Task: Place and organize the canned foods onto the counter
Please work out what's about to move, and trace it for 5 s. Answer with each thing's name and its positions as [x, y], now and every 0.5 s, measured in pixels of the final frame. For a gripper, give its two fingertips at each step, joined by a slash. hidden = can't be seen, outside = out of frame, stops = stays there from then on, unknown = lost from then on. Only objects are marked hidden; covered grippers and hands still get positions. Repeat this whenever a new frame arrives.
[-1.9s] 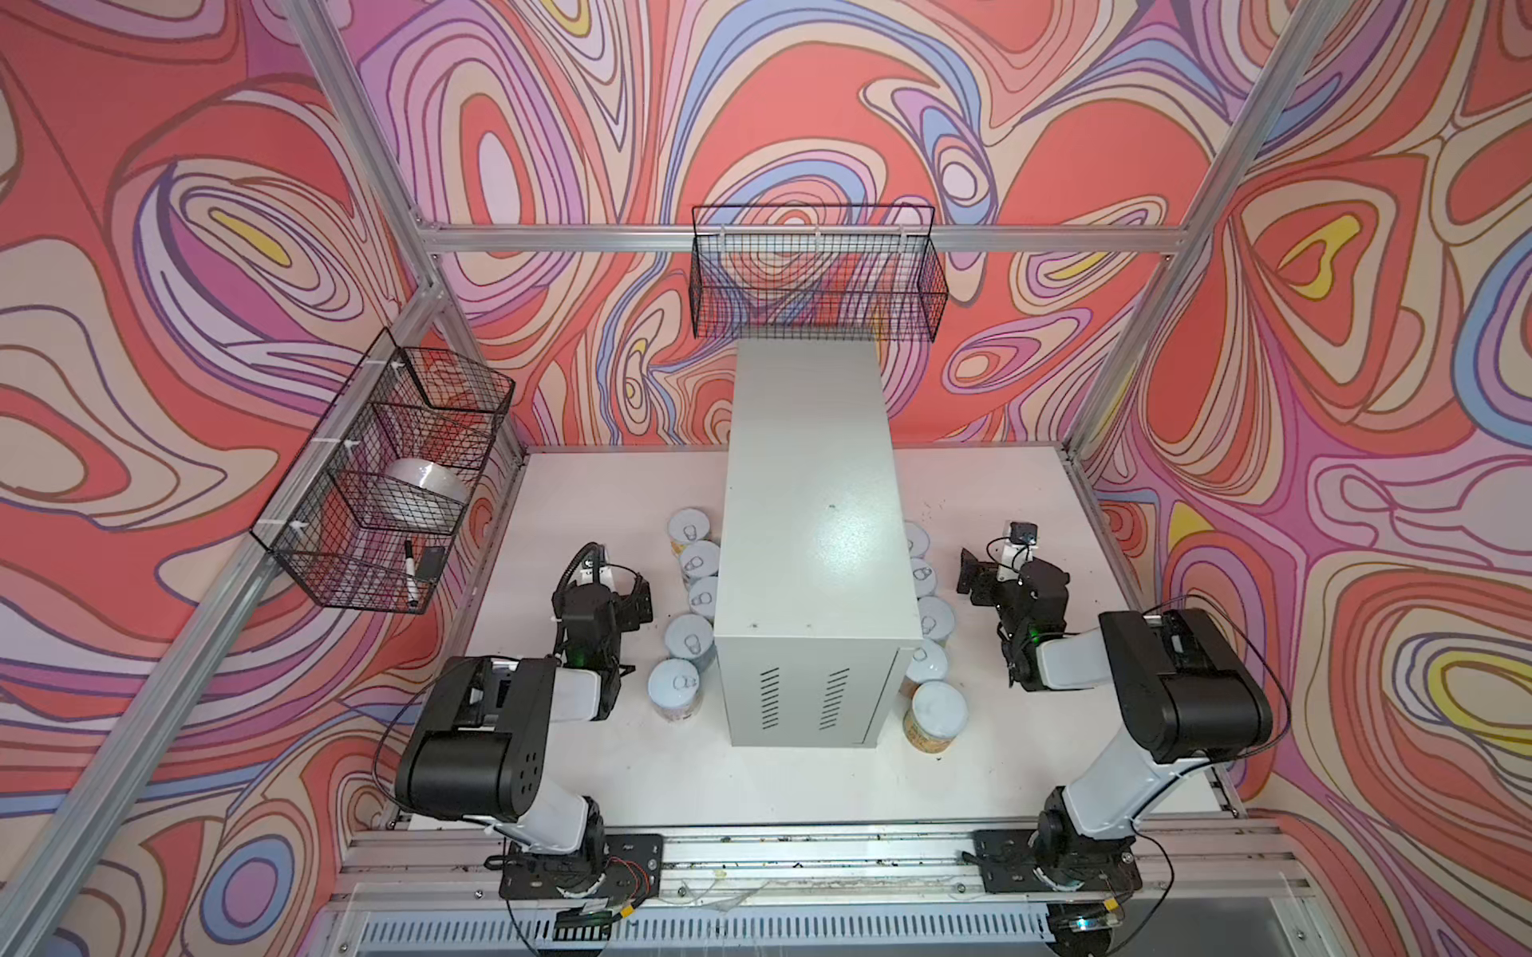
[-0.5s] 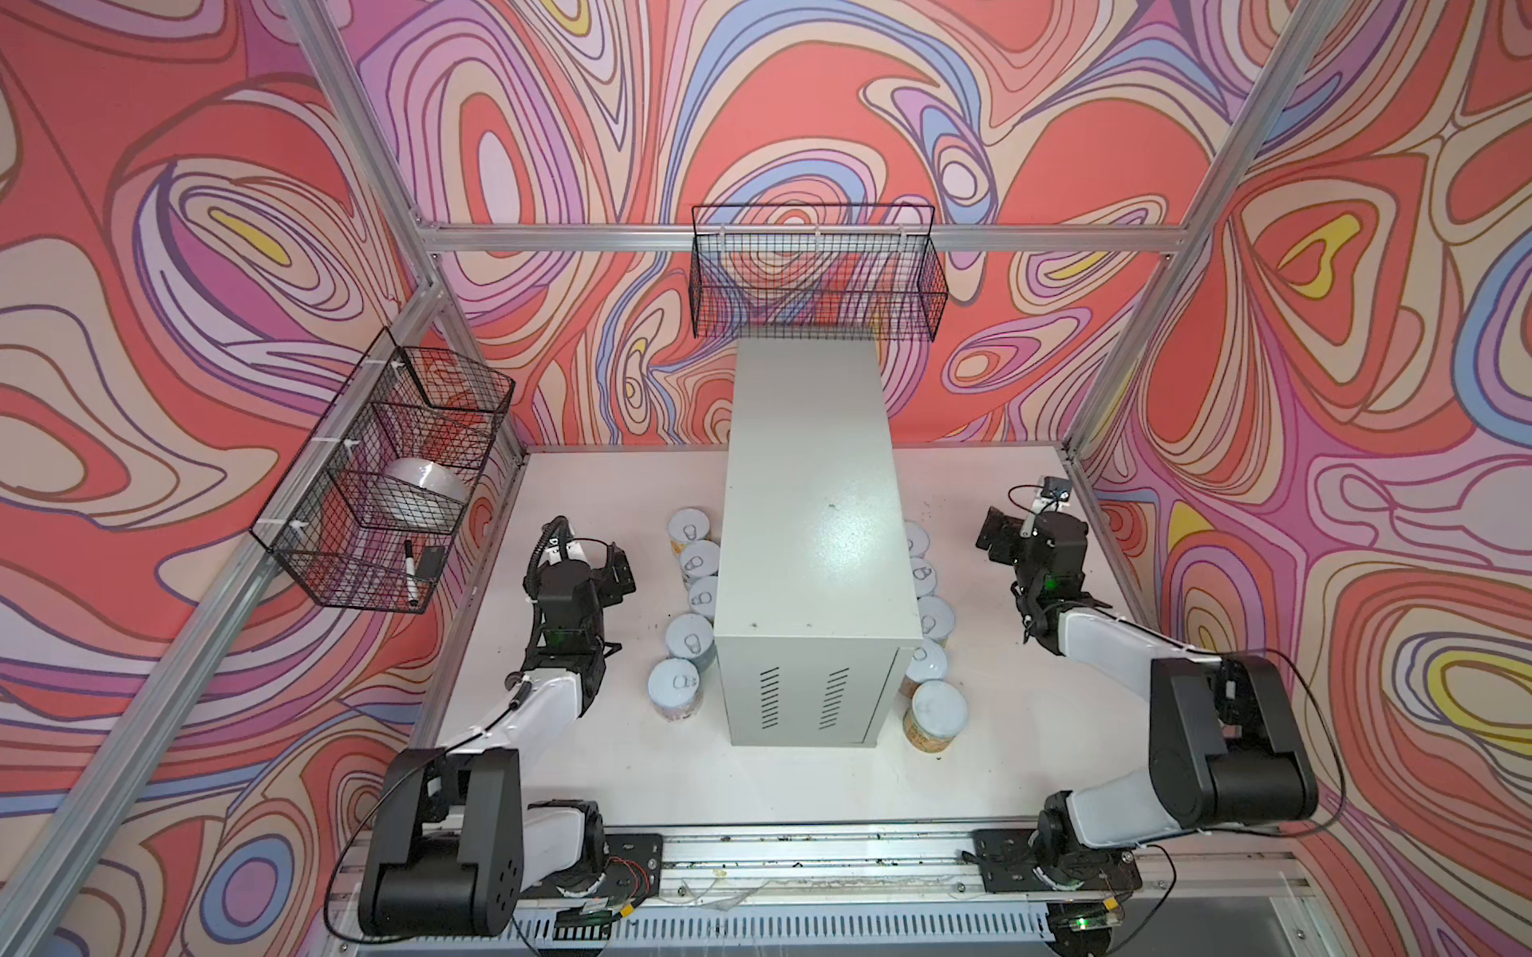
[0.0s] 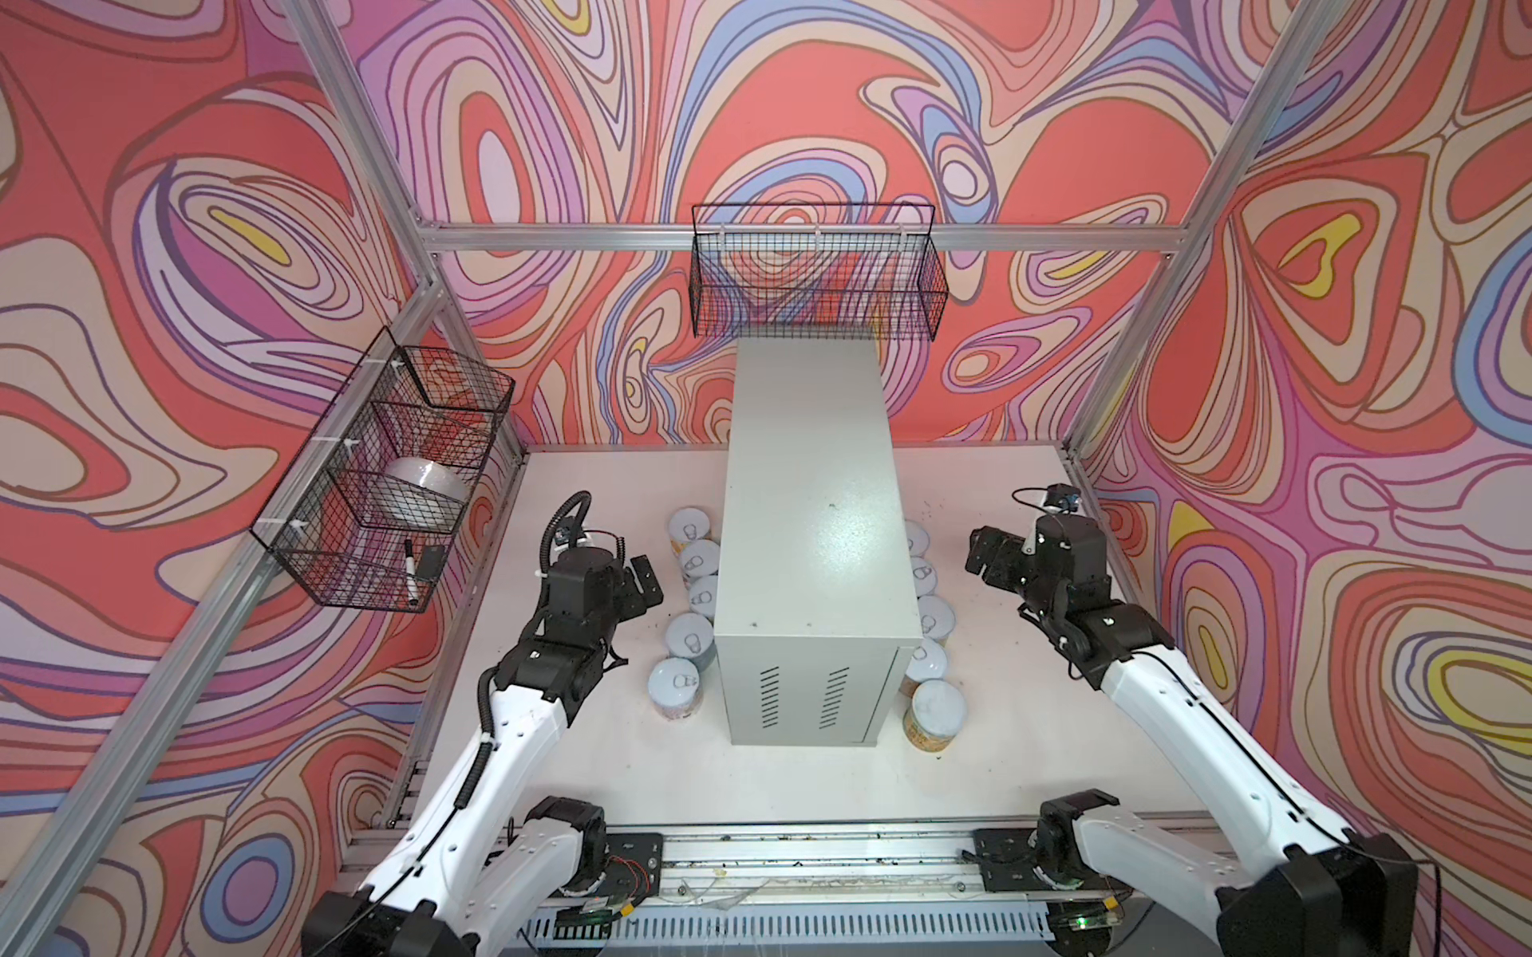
orange-yellow can with white lid: [934, 715] [934, 715] [934, 715] [944, 715] [952, 715] [956, 709] [959, 676] hidden [950, 433] [919, 435] [880, 437]
robot's left gripper: [585, 583]/[646, 562] [600, 631]/[661, 612] [617, 660]/[674, 638] [626, 654]/[680, 632] [629, 658]/[682, 636] [629, 659]/[681, 637] [624, 644]/[677, 623] [606, 557]/[670, 543] [607, 495]/[675, 489] [636, 459]/[703, 465] [651, 467]/[717, 475]
robot's right gripper: [974, 534]/[1032, 552] [938, 622]/[997, 639] [918, 697]/[977, 712] [921, 700]/[973, 719] [937, 694]/[993, 717] [949, 691]/[996, 711] [945, 665]/[994, 681] [965, 571]/[1024, 579] [963, 444]/[1029, 443] [832, 432]/[885, 417] [826, 434]/[878, 420]

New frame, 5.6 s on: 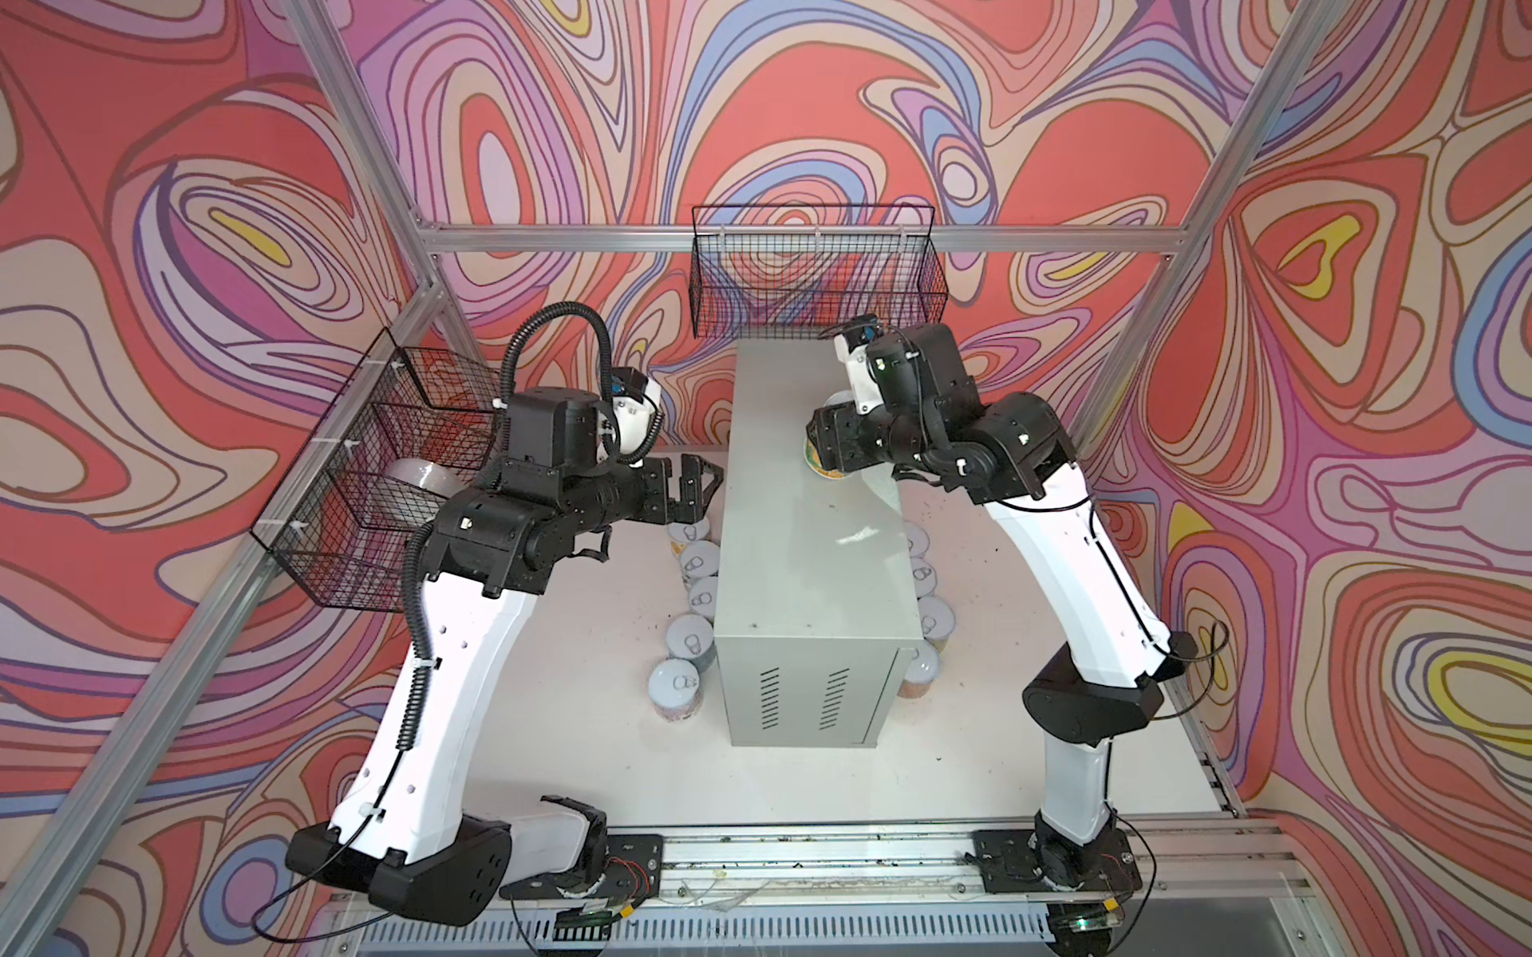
orange-yellow can with white lid: [833, 440] [834, 442] [835, 440] [835, 440] [832, 435] [819, 417] [801, 388] [784, 360] [777, 345] stops
robot's left gripper: [655, 469]/[721, 476] [658, 468]/[723, 475] [659, 473]/[723, 479] [665, 460]/[726, 462] [668, 458]/[727, 459] [670, 463]/[729, 463] [672, 462]/[730, 461] [667, 462]/[723, 459] [661, 464]/[716, 459] [665, 465]/[719, 459] [640, 544]/[699, 539]
robot's right gripper: [812, 429]/[863, 416] [796, 406]/[855, 393] [843, 360]/[896, 350] [866, 459]/[906, 447] [831, 468]/[870, 458] [808, 440]/[846, 432] [786, 404]/[822, 398] [776, 385]/[809, 381] [770, 370]/[803, 369] [782, 366]/[815, 366] [825, 372]/[865, 370]

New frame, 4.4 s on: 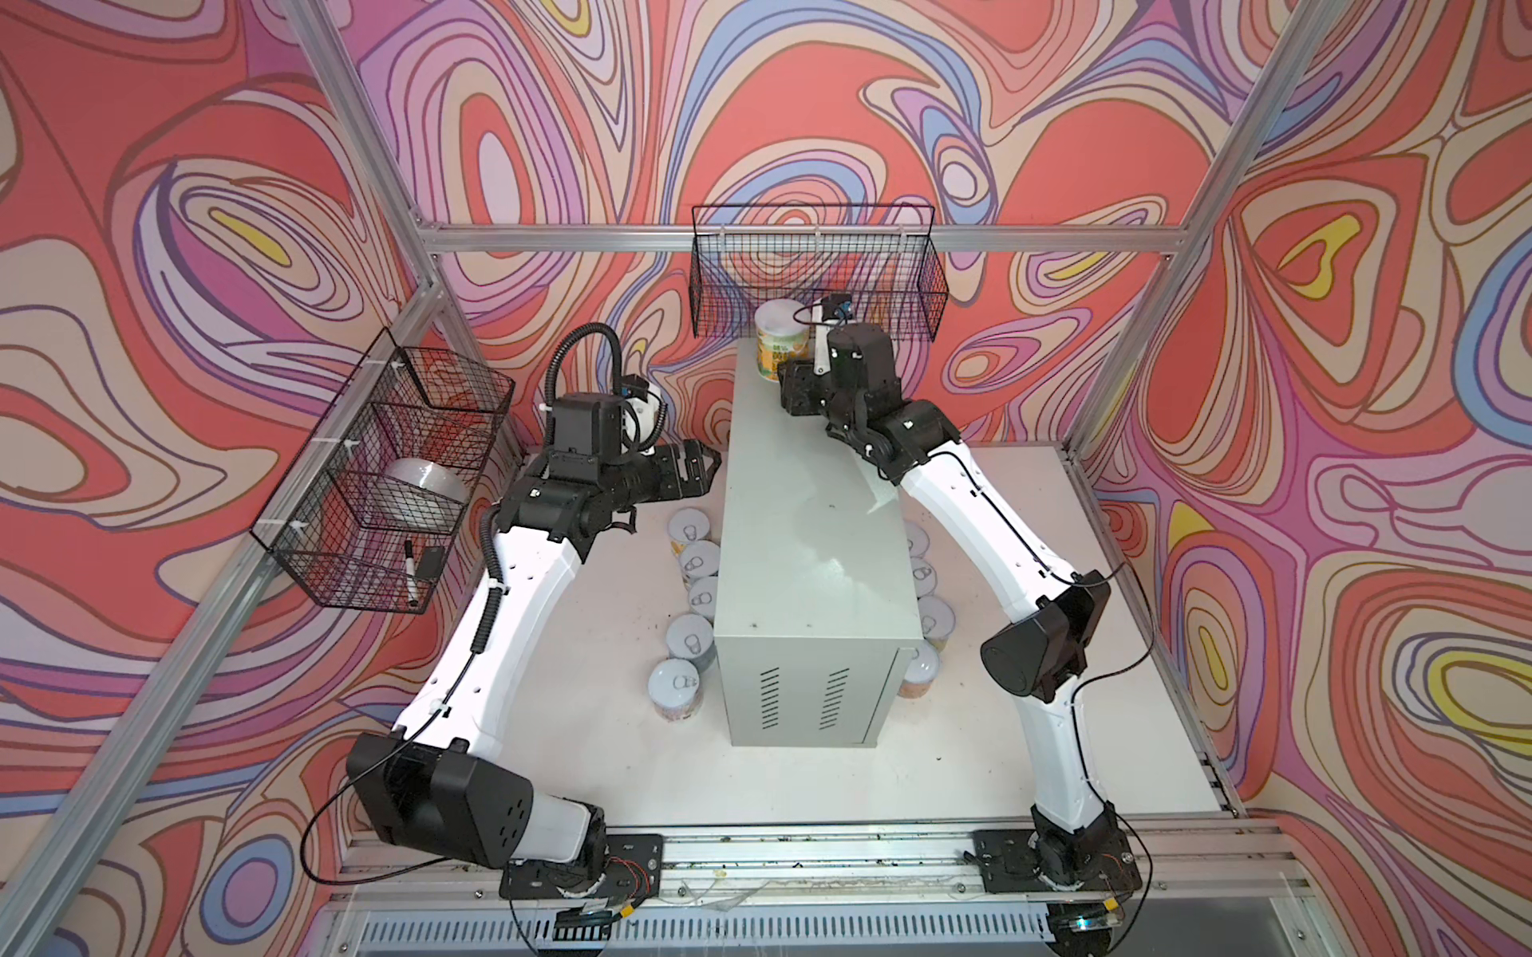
robot's left gripper: [665, 465]/[719, 459] [644, 519]/[701, 514] [633, 639]/[696, 633] [628, 688]/[689, 676] [646, 690]/[703, 677] [651, 692]/[704, 681] [651, 700]/[696, 691] [650, 699]/[695, 690] [646, 693]/[692, 684] [639, 675]/[687, 668] [601, 584]/[658, 588]
robot's right gripper: [782, 366]/[815, 366] [804, 377]/[842, 376] [921, 435]/[973, 434] [924, 546]/[975, 551] [926, 577]/[976, 585] [918, 576]/[966, 585] [915, 576]/[962, 585] [913, 576]/[959, 585] [911, 575]/[957, 584] [914, 573]/[960, 582] [925, 551]/[972, 559]

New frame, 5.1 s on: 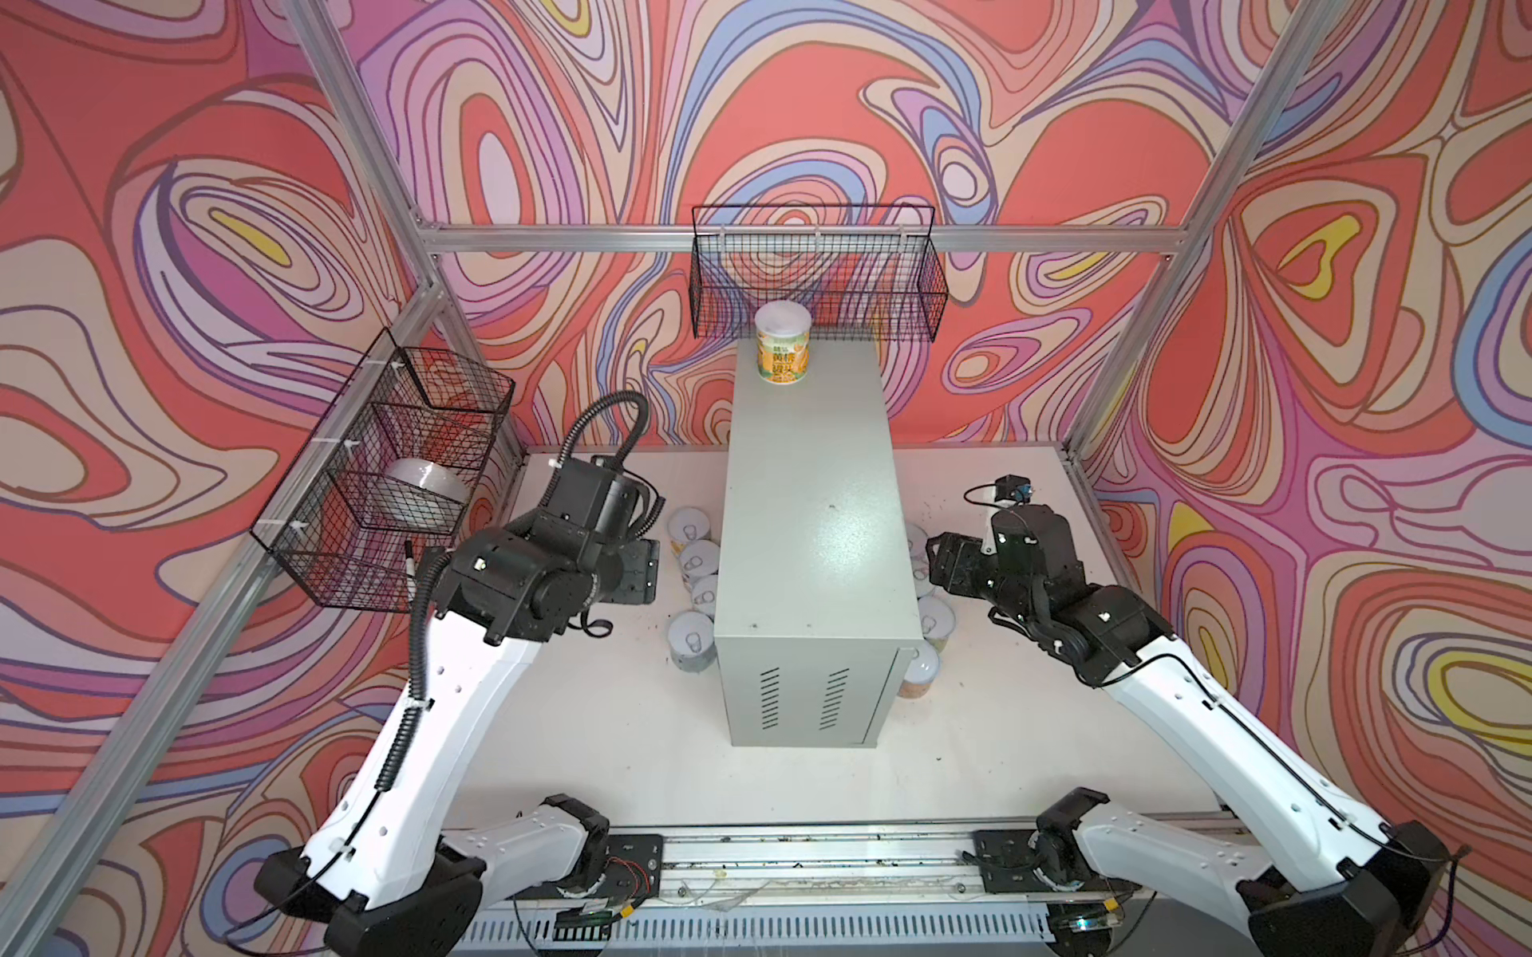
pink and white can: hidden hidden hidden hidden [804, 488] [806, 487] [806, 483] [803, 471] [799, 459] [801, 435] [826, 391]
robot's left gripper: [589, 560]/[648, 565] [632, 474]/[689, 488] [740, 474]/[793, 498] [782, 487]/[833, 512] [780, 469]/[849, 500] [773, 425]/[845, 457] [642, 430]/[719, 445] [679, 482]/[740, 484] [695, 475]/[752, 477] [690, 472]/[746, 471] [677, 468]/[730, 465]
robot's right gripper: [929, 544]/[977, 552] [950, 506]/[1001, 513] [952, 482]/[1004, 486] [944, 472]/[994, 474] [922, 476]/[973, 477] [910, 468]/[956, 467] [839, 496]/[885, 478] [807, 503]/[852, 481] [786, 497]/[826, 479] [783, 459]/[825, 447] [817, 412]/[856, 408]

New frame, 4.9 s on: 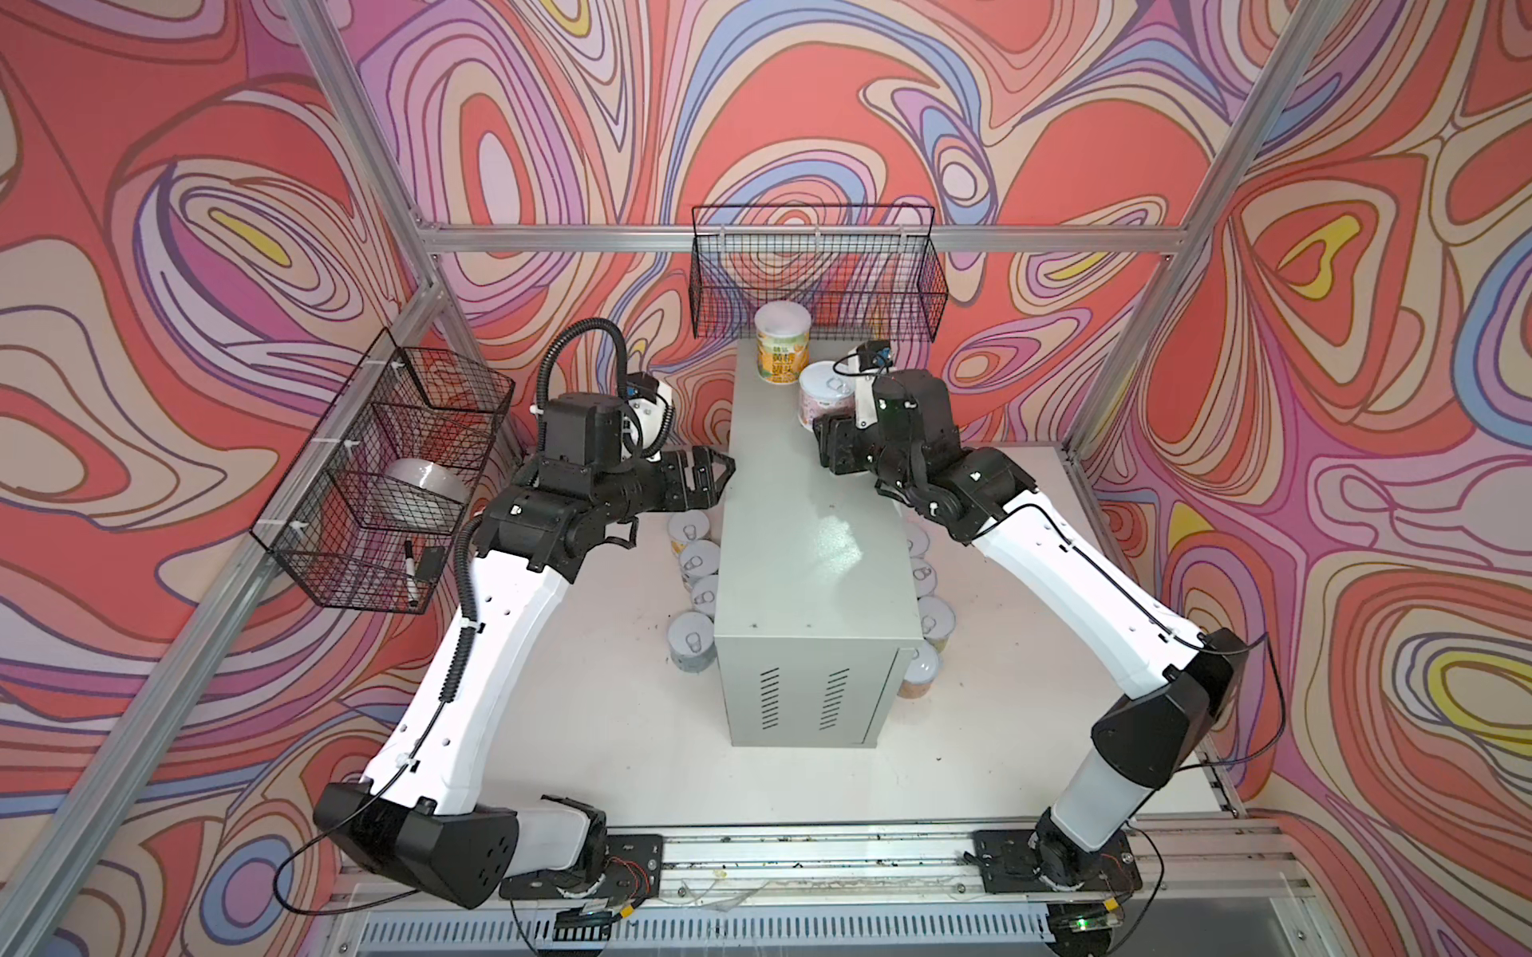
pink and white can: [826, 397] [826, 368] [832, 358] stops
robot's left gripper: [678, 468]/[732, 466] [677, 470]/[729, 466] [677, 470]/[728, 465] [679, 470]/[729, 466] [671, 469]/[726, 464] [632, 539]/[690, 531] [621, 623]/[676, 610] [635, 656]/[690, 644] [638, 671]/[699, 659] [647, 669]/[708, 660] [663, 649]/[721, 642]
robot's right gripper: [815, 423]/[855, 418] [814, 385]/[851, 383] [821, 372]/[858, 371] [823, 360]/[861, 360] [824, 358]/[872, 358] [926, 381]/[985, 381] [952, 522]/[1004, 528] [941, 593]/[988, 602] [899, 646]/[947, 654] [899, 662]/[948, 673] [904, 658]/[953, 669]

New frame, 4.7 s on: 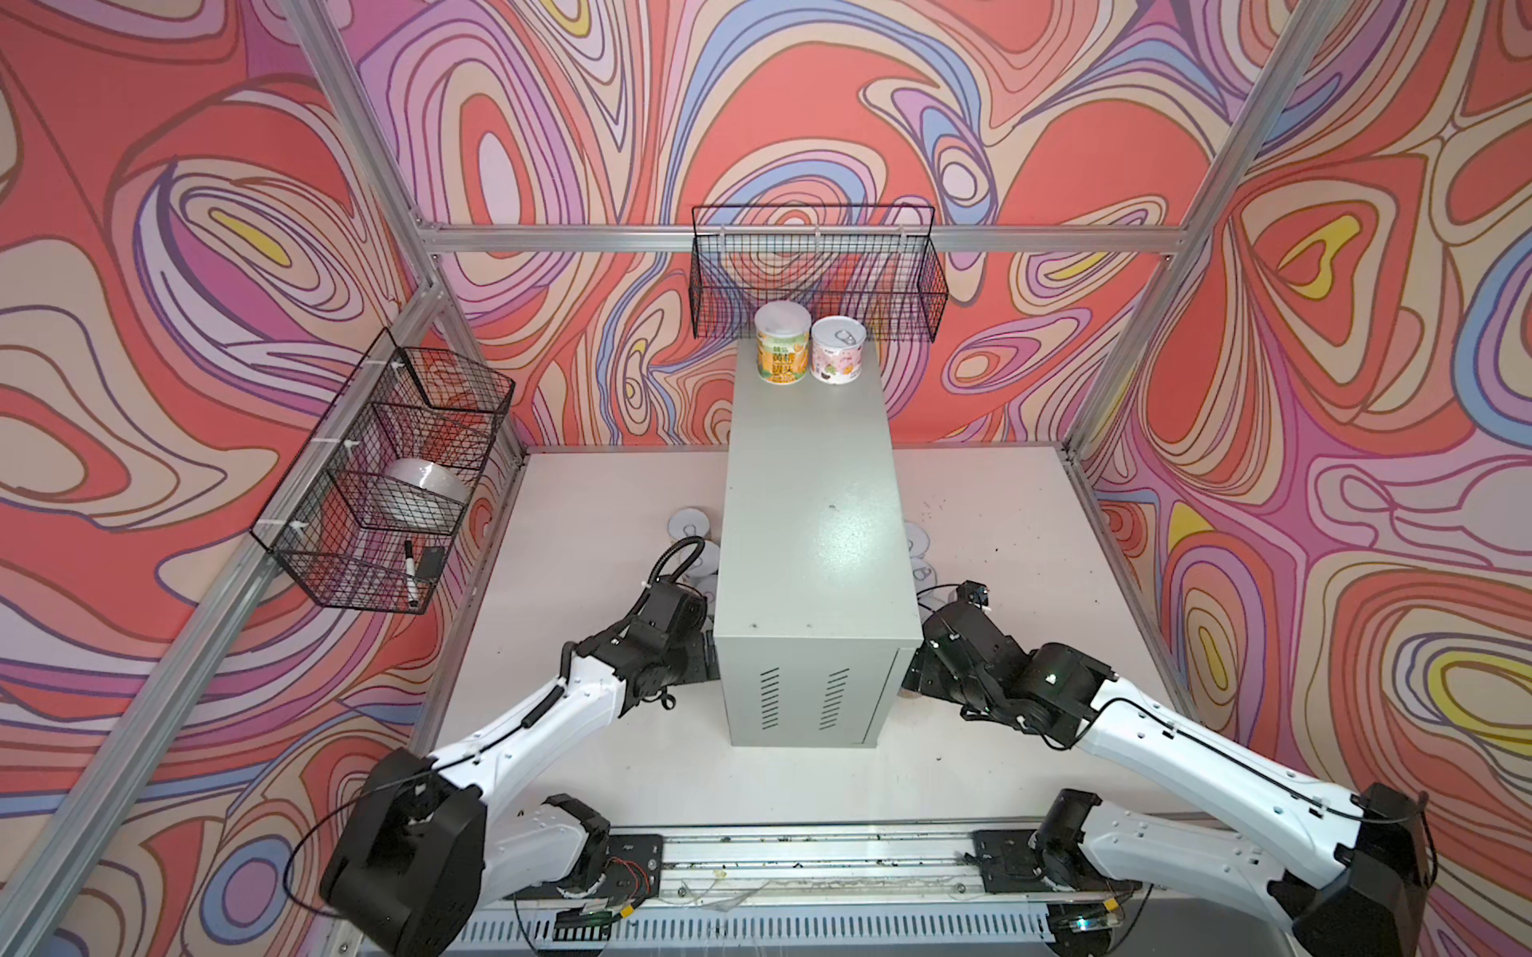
robot's left gripper: [658, 661]/[717, 653] [666, 644]/[722, 637] [674, 642]/[722, 636] [676, 643]/[720, 637] [673, 644]/[714, 639] [646, 620]/[691, 614] [607, 536]/[661, 534] [620, 462]/[677, 465] [703, 393]/[757, 402] [742, 405]/[790, 412] [747, 402]/[795, 407]
robot's right gripper: [903, 659]/[952, 670] [902, 655]/[950, 667] [898, 653]/[944, 664] [895, 656]/[941, 667] [893, 655]/[939, 665] [908, 651]/[955, 662] [919, 646]/[967, 658] [921, 621]/[972, 630] [958, 569]/[1013, 579] [944, 511]/[1001, 515] [917, 501]/[973, 502]

